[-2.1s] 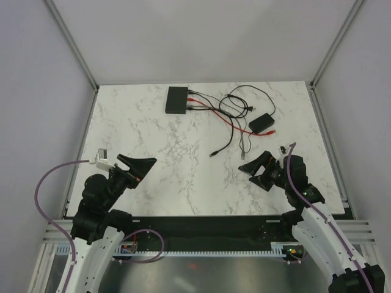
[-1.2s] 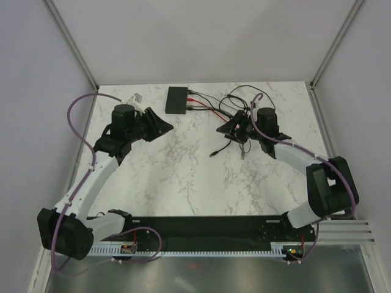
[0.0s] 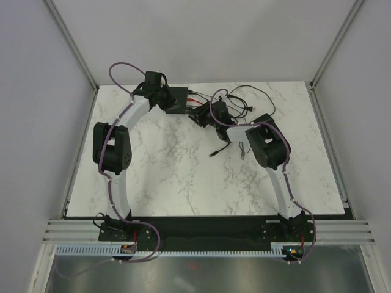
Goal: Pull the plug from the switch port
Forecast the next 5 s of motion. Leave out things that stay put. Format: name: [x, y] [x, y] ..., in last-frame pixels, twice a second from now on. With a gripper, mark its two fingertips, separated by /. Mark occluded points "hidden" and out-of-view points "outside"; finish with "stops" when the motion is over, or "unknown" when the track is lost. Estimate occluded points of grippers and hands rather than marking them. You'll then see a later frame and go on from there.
robot's left gripper: [179, 105]/[179, 105] [181, 106]/[181, 106] [179, 104]/[179, 104] [177, 105]/[177, 105] [177, 108]/[177, 108] [177, 108]/[177, 108] [177, 109]/[177, 109] [177, 109]/[177, 109] [175, 111]/[175, 111] [176, 113]/[176, 113] [188, 104]/[188, 104]
robot's right gripper: [187, 112]/[189, 116] [188, 110]/[190, 114] [187, 108]/[189, 111] [188, 108]/[190, 112] [187, 107]/[189, 111] [187, 107]/[189, 111] [187, 107]/[188, 111] [188, 109]/[188, 110] [187, 108]/[187, 109] [190, 110]/[191, 111] [195, 110]/[195, 111]

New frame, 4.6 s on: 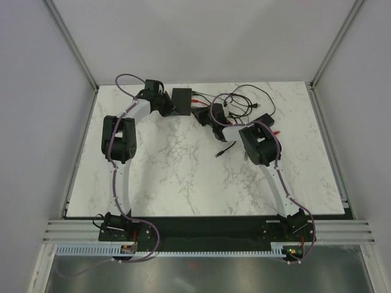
black ethernet cable: [234, 121] [236, 121] [236, 120] [236, 120] [238, 120] [243, 120] [242, 117] [234, 109] [230, 91] [223, 93] [201, 154]
robot's left gripper: [180, 112]/[180, 112] [189, 100]/[189, 100] [184, 107]/[184, 107] [182, 108]/[182, 108] [182, 108]/[182, 108] [182, 108]/[182, 108] [180, 124]/[180, 124] [170, 117]/[172, 116] [163, 125]/[166, 124] [151, 123]/[154, 122] [143, 124]/[146, 122]
robot's right gripper: [193, 110]/[194, 111] [195, 110]/[196, 111] [195, 110]/[196, 111] [196, 109]/[196, 110] [197, 108]/[197, 109] [206, 108]/[206, 109] [198, 126]/[198, 126] [193, 114]/[193, 115] [195, 101]/[195, 102] [192, 120]/[192, 120] [187, 201]/[187, 201]

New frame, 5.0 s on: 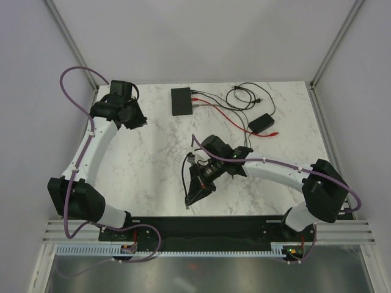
robot's left gripper: [143, 124]/[146, 122] [142, 127]/[144, 125] [144, 130]/[146, 128] [170, 117]/[174, 114] [184, 105]/[187, 103] [186, 104]/[187, 103] [182, 107]/[183, 106] [181, 108]/[182, 107] stops
robot's right gripper: [188, 202]/[188, 203] [193, 212]/[195, 213] [193, 184]/[200, 186] [194, 117]/[198, 121] [195, 109]/[199, 114] [196, 105]/[198, 108] [195, 106]/[196, 110] [194, 105]/[195, 108] stops

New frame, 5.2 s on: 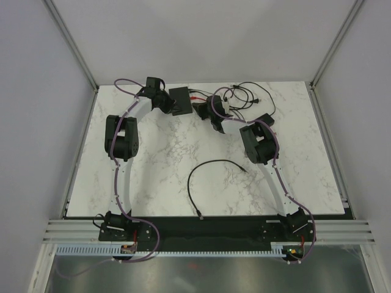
grey ethernet cable: [236, 114] [236, 114] [237, 114] [239, 115] [243, 116] [237, 113] [232, 108] [230, 87] [234, 64] [228, 84] [223, 125]
robot's left gripper: [180, 109]/[180, 109] [180, 109]/[180, 109] [180, 109]/[180, 109] [180, 110]/[180, 110] [180, 110]/[180, 110] [177, 121]/[177, 121] [169, 129]/[169, 129] [166, 131]/[166, 130] [166, 132]/[166, 132] [166, 133]/[166, 133] [166, 135]/[166, 135]
robot's right gripper: [195, 106]/[195, 106] [196, 104]/[196, 104] [197, 106]/[197, 106] [201, 105]/[201, 105] [205, 105]/[205, 105] [196, 109]/[196, 109] [190, 98]/[190, 98] [196, 76]/[196, 76] [198, 64]/[198, 64] [197, 90]/[197, 90] [196, 156]/[196, 156]

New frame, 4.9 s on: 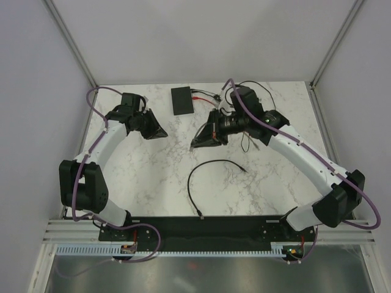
grey ethernet cable: [225, 119] [217, 143] [207, 154] [203, 163] stops
robot's left gripper: [166, 134]/[166, 134] [164, 141]/[164, 141] [159, 141]/[160, 141] [159, 142]/[159, 142] [160, 141]/[160, 141] [165, 133]/[166, 133] [175, 118]/[176, 118] [183, 104]/[183, 104] [184, 103]/[184, 103] [184, 108]/[184, 108] [184, 109]/[184, 109]
robot's right gripper: [194, 145]/[194, 145] [188, 168]/[188, 168] [175, 184]/[175, 184] [171, 194]/[177, 197] [177, 167]/[186, 173] [185, 106]/[195, 118] [196, 96]/[204, 106] [196, 94]/[199, 99] [197, 97]/[199, 102] [194, 99]/[195, 103] [194, 98]/[195, 102]

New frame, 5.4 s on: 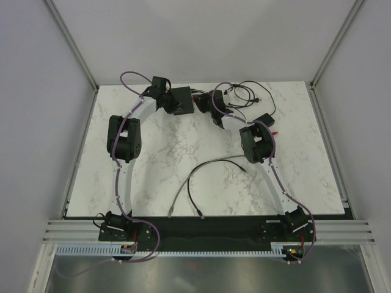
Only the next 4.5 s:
robot's left gripper: [184, 110]/[184, 110] [184, 111]/[184, 111] [184, 109]/[184, 109] [180, 102]/[180, 102] stops

